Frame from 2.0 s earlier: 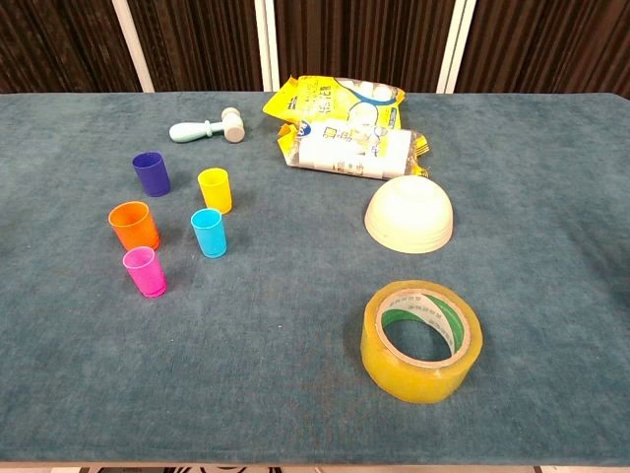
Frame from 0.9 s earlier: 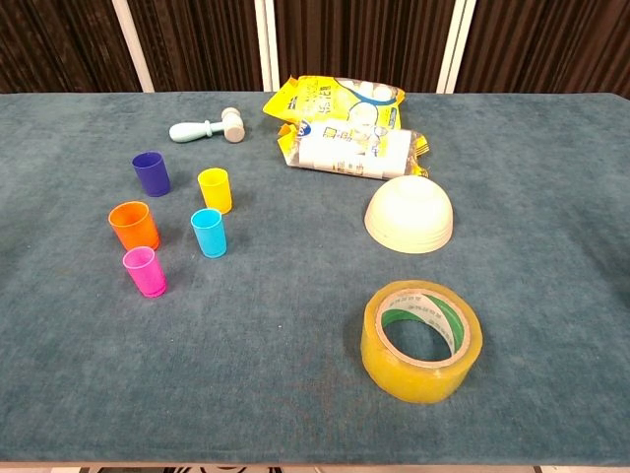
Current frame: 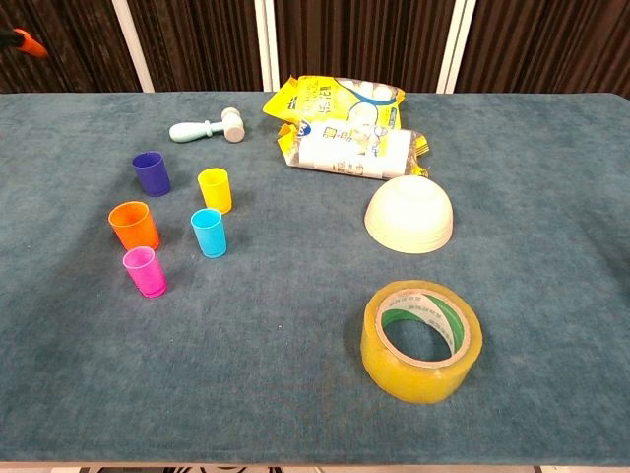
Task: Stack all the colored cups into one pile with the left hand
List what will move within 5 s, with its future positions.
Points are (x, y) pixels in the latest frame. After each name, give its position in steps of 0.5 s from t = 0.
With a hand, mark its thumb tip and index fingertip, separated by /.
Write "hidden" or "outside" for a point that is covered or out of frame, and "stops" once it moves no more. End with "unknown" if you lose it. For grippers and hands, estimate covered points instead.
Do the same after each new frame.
dark blue cup: (152, 173) (152, 173) (152, 173) (152, 173) (152, 173) (149, 172) (154, 165) (164, 145) (129, 167) (129, 188) (129, 198)
left robot hand: (0, 123)/(46, 55) (83, 162)/(121, 107) (118, 168)/(148, 125) (134, 183)/(157, 152) (152, 179)/(168, 157) (145, 176)/(159, 157) (150, 169)/(164, 150) (158, 149)/(178, 129) (119, 171)/(145, 152) (119, 194)/(145, 175) (119, 206)/(147, 187)

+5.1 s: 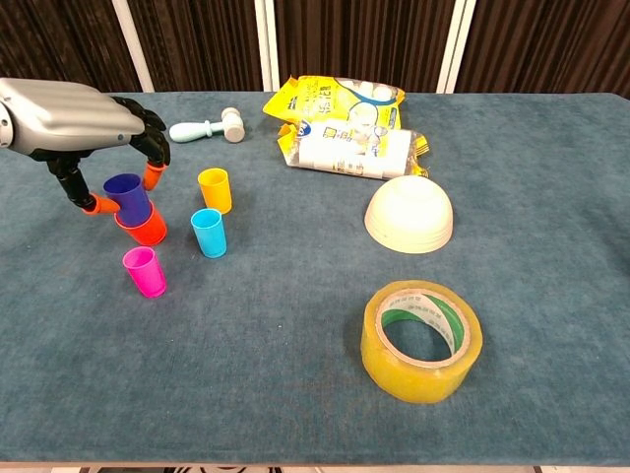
dark blue cup: (129, 200) (144, 216) stops
yellow cup: (216, 190) (216, 190) (216, 190) (216, 190) (216, 190) (215, 190) (213, 188) (191, 162) (141, 154) (98, 169) (124, 183)
left robot hand: (119, 208)/(148, 189) (131, 183)/(191, 132) (170, 158)/(227, 96) (199, 176)/(242, 130) (204, 197)/(232, 170) (211, 196)/(229, 178) (211, 191)/(226, 176) (188, 164)/(206, 148) (133, 156)/(156, 139) (88, 170)/(113, 154) (113, 184)/(142, 165)

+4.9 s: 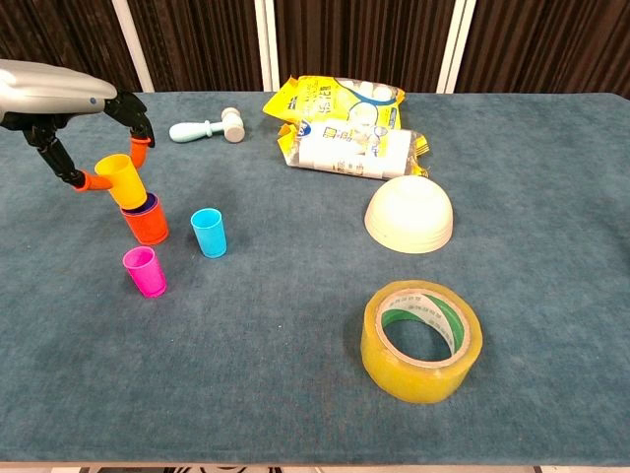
yellow cup: (122, 181) (133, 191) (144, 215) stops
light blue cup: (210, 233) (210, 233) (210, 233) (210, 233) (210, 233) (210, 233) (210, 233) (211, 221) (185, 182) (124, 173) (126, 186)
left robot hand: (112, 183)/(136, 169) (116, 187)/(165, 150) (133, 194)/(190, 148) (156, 217)/(215, 171) (183, 233)/(228, 199) (191, 234)/(222, 210) (195, 231)/(221, 213) (199, 217)/(223, 202) (171, 178)/(195, 163) (108, 169)/(133, 154) (109, 183)/(134, 169)

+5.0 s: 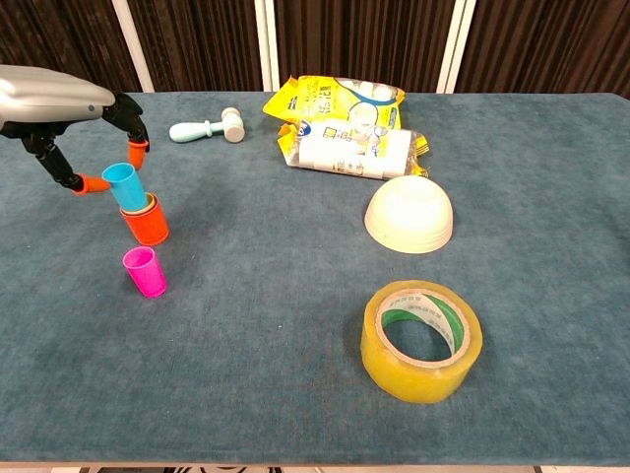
light blue cup: (126, 187) (143, 213) stops
pink cup: (145, 271) (145, 271) (145, 271) (145, 271) (145, 271) (145, 271) (147, 249) (144, 183) (122, 163) (131, 188) (144, 214)
left robot hand: (109, 184)/(134, 169) (112, 194)/(167, 148) (110, 234)/(180, 185) (109, 261)/(180, 215) (121, 277)/(173, 245) (129, 272)/(161, 255) (131, 247)/(158, 233) (128, 180)/(153, 167) (107, 159)/(129, 146) (109, 175)/(138, 157) (104, 183)/(152, 148)

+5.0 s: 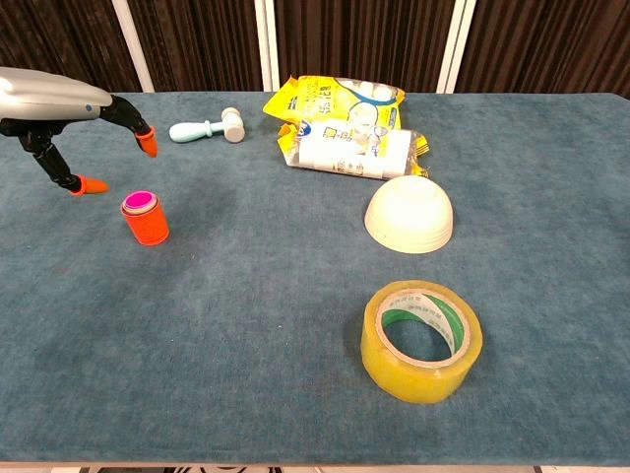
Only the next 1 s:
left robot hand: (107, 187)/(155, 156) (64, 127)/(121, 41) outside

